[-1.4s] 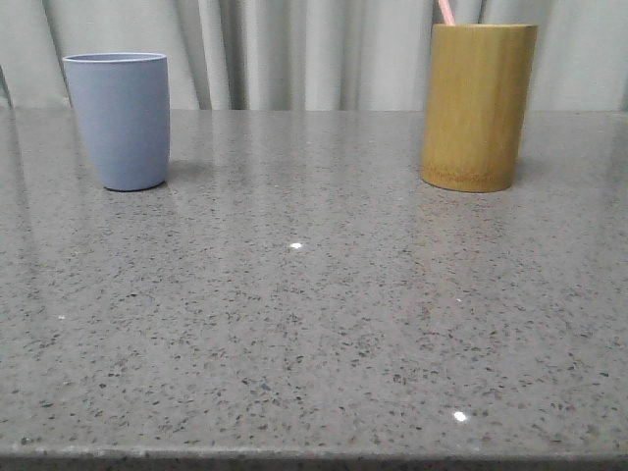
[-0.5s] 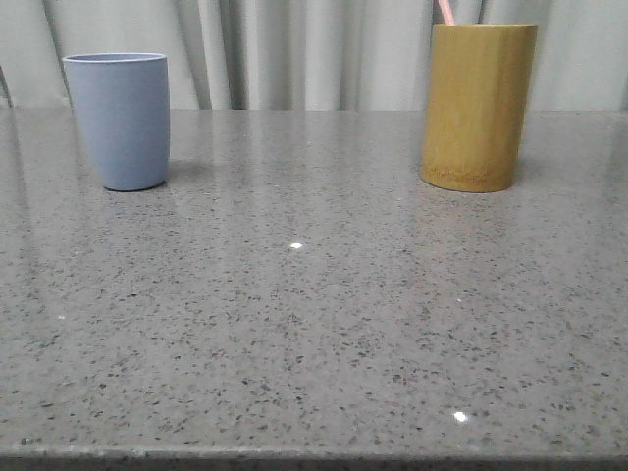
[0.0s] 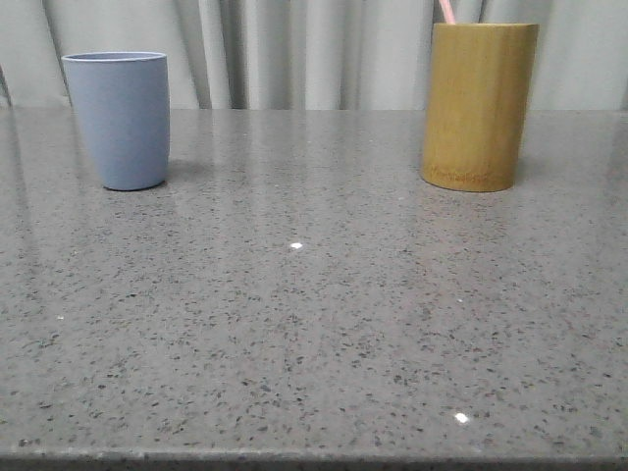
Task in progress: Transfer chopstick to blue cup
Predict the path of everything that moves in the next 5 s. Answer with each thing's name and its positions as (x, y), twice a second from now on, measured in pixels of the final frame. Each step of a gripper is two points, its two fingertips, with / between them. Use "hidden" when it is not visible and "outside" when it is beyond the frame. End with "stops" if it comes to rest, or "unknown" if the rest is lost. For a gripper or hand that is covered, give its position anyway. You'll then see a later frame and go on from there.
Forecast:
blue cup: (122, 119) (122, 119) (122, 119) (122, 119) (122, 119) (122, 119) (122, 119) (119, 118) (144, 87) (224, 94) (297, 108)
left gripper: outside outside outside outside outside outside (40, 61)/(99, 54) (62, 94)/(84, 88) (91, 75)/(101, 70) (173, 83)/(183, 78) (248, 97)/(259, 92)

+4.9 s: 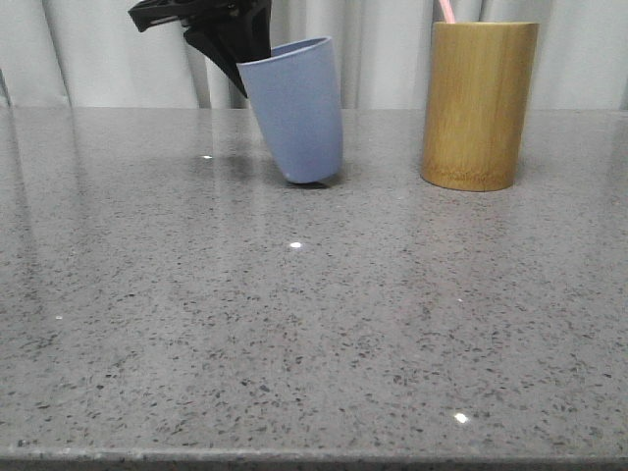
pink chopstick: (463, 65) (463, 65) (463, 65) (463, 65) (463, 65) (463, 65) (463, 65) (463, 65) (463, 65) (461, 64) (461, 35)

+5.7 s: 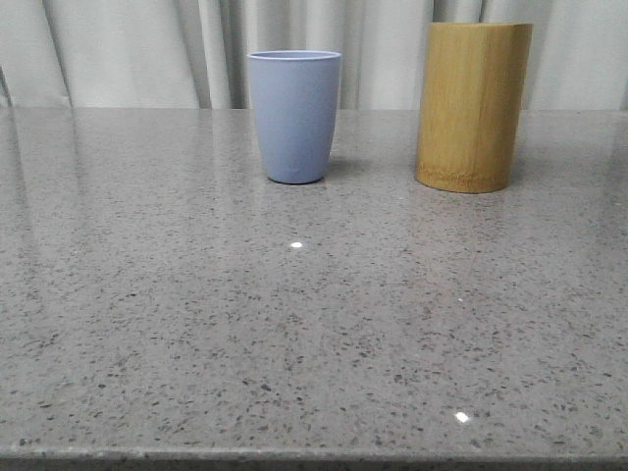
pink chopstick: hidden hidden (293, 27) (278, 50) (270, 65) stops

